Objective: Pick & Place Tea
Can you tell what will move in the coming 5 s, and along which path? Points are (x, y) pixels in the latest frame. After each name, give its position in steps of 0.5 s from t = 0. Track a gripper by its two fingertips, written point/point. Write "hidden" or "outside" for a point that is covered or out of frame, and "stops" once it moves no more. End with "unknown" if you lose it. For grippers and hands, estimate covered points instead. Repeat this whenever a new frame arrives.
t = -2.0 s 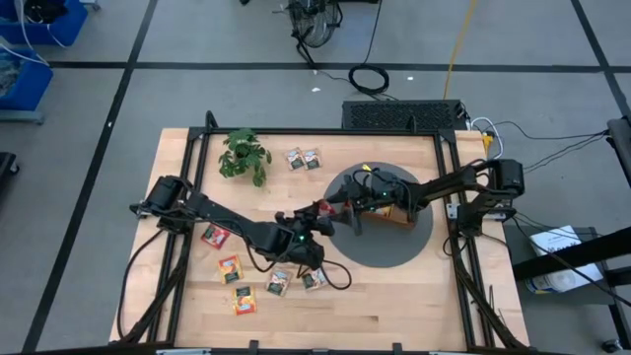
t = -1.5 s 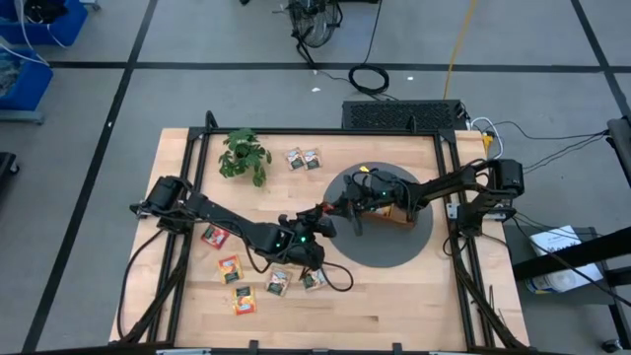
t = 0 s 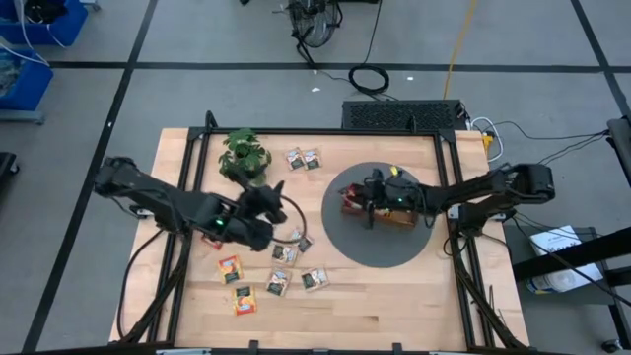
robot's left gripper: (270, 162)/(284, 179) (264, 159)/(277, 174) (263, 159)/(277, 173) (264, 159)/(277, 173) (264, 159)/(277, 173) (264, 159)/(277, 173) (264, 159)/(277, 173) (264, 159)/(277, 173) (264, 159)/(277, 173) (266, 163)/(279, 177) (259, 171)/(270, 187)
robot's right gripper: (346, 195)/(346, 195) (358, 196)/(358, 196) (356, 200)/(357, 199) (354, 200)/(357, 194) (354, 192)/(357, 183) (355, 206)/(355, 206) (361, 206)/(361, 206) (356, 203)/(356, 203) (362, 204)/(362, 204) (357, 200)/(357, 200) (363, 201)/(363, 199)

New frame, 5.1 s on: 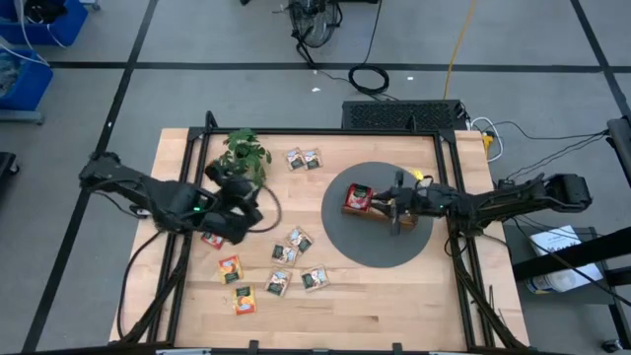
red tea packet: (216, 235) hidden hidden hidden (261, 229) stops
robot's left gripper: (250, 170)/(262, 186) (224, 221)/(232, 233) (215, 241)/(229, 246) (227, 237)/(241, 242) (265, 231)/(272, 241) (268, 222)/(268, 238) (266, 214)/(276, 221) (255, 233)/(268, 236) (249, 221)/(261, 225) (263, 227)/(265, 235) (261, 228)/(275, 237)
robot's right gripper: (367, 202)/(367, 197) (387, 200)/(388, 184) stops

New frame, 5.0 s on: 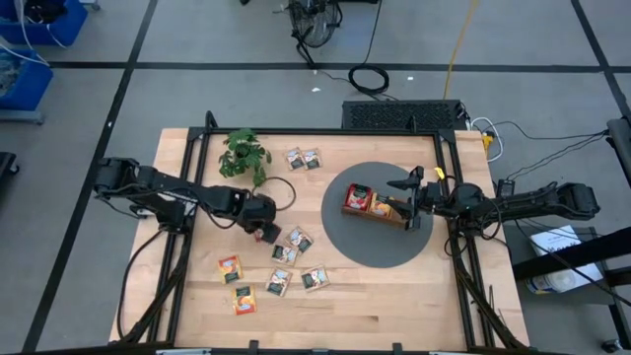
red tea packet: (262, 230) (260, 230) (249, 231) (247, 229) (246, 227) (279, 221) (315, 203) (321, 170) (327, 170) (331, 175) (331, 177)
robot's left gripper: (261, 228)/(275, 237) (257, 236)/(275, 233) (238, 235)/(257, 231) (240, 233)/(255, 231) (249, 230)/(251, 230) (283, 212)/(283, 213) (316, 205)/(317, 205) (323, 171)/(323, 171) (332, 170)/(332, 170) (332, 174)/(332, 174) (334, 178)/(335, 178)
robot's right gripper: (385, 200)/(387, 185) (386, 200)/(387, 185) (386, 200)/(387, 185) (385, 200)/(386, 186) (385, 200)/(386, 186) (384, 201)/(385, 187) (373, 207)/(374, 193) (347, 195)/(351, 181) (337, 186)/(341, 173) (335, 184)/(337, 175) (336, 179)/(336, 179)

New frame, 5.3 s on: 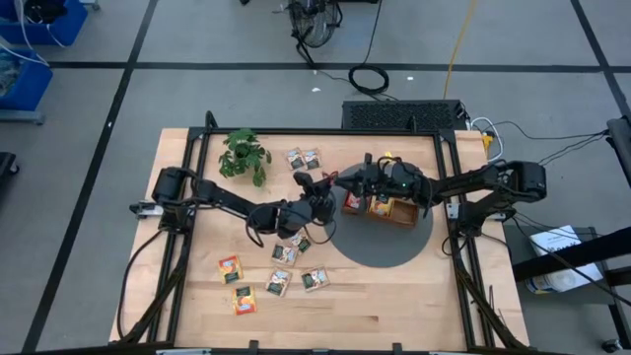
red tea packet: (331, 178) (339, 179) (346, 180) (358, 197) stops
robot's left gripper: (333, 177)/(334, 180) (310, 164)/(324, 176) (283, 163)/(307, 178) (263, 158)/(290, 173) stops
robot's right gripper: (336, 181)/(336, 181) (337, 181)/(337, 181) (352, 182)/(352, 182) (371, 196)/(371, 196) (372, 206)/(372, 206) (367, 207)/(367, 207) (367, 208)/(367, 205) (367, 206)/(368, 196) (363, 198)/(365, 190) (371, 213)/(371, 213) (361, 202)/(361, 202)

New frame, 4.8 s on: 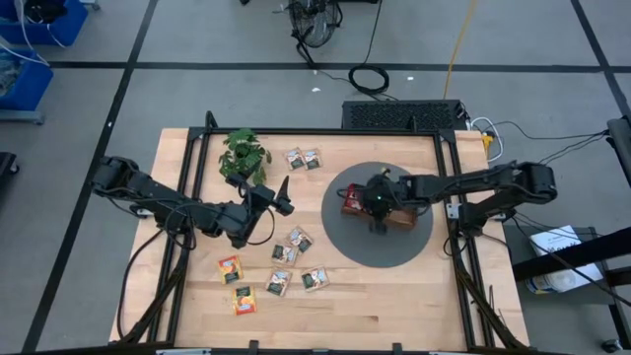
robot's left gripper: (264, 158)/(289, 174) (264, 159)/(289, 175) (264, 159)/(289, 175) (264, 159)/(289, 175) (262, 159)/(287, 174) (262, 158)/(288, 173) (263, 160)/(288, 175) (275, 213)/(286, 238) (223, 249)/(246, 258) (215, 280)/(241, 278) (213, 279)/(239, 278)
robot's right gripper: (362, 210)/(362, 210) (362, 203)/(362, 203) (361, 199)/(361, 199) (359, 202)/(359, 202) (366, 198)/(366, 198) (379, 201)/(379, 201) (385, 200)/(385, 200) stops

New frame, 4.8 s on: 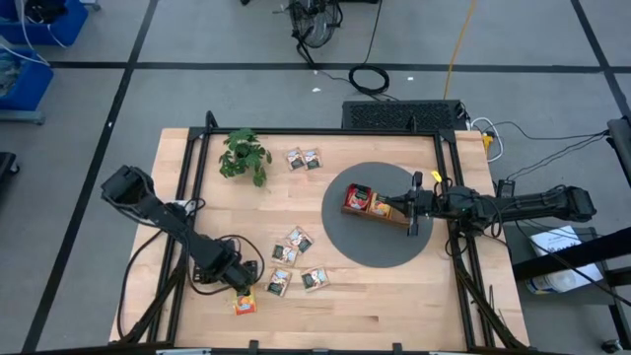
yellow-orange tea packet: hidden hidden (234, 264) hidden hidden hidden (311, 211) (317, 208) (319, 213) (320, 216) (320, 218)
robot's left gripper: (214, 279)/(239, 279) (216, 275)/(242, 273) (220, 268)/(244, 266) (228, 268)/(240, 268) (242, 261)/(243, 261) (273, 237)/(273, 238) (311, 208)/(310, 208) (318, 204)/(318, 204) (319, 209)/(319, 209) (321, 214)/(320, 214) (321, 215)/(321, 216)
robot's right gripper: (385, 200)/(385, 200) (385, 201)/(385, 201) (384, 201)/(384, 201) (384, 201)/(384, 201) (384, 201)/(384, 201) (384, 201)/(384, 201) (378, 208)/(378, 208) (348, 203)/(348, 199) (323, 221)/(322, 207) (321, 224)/(319, 213) (321, 222)/(320, 220)

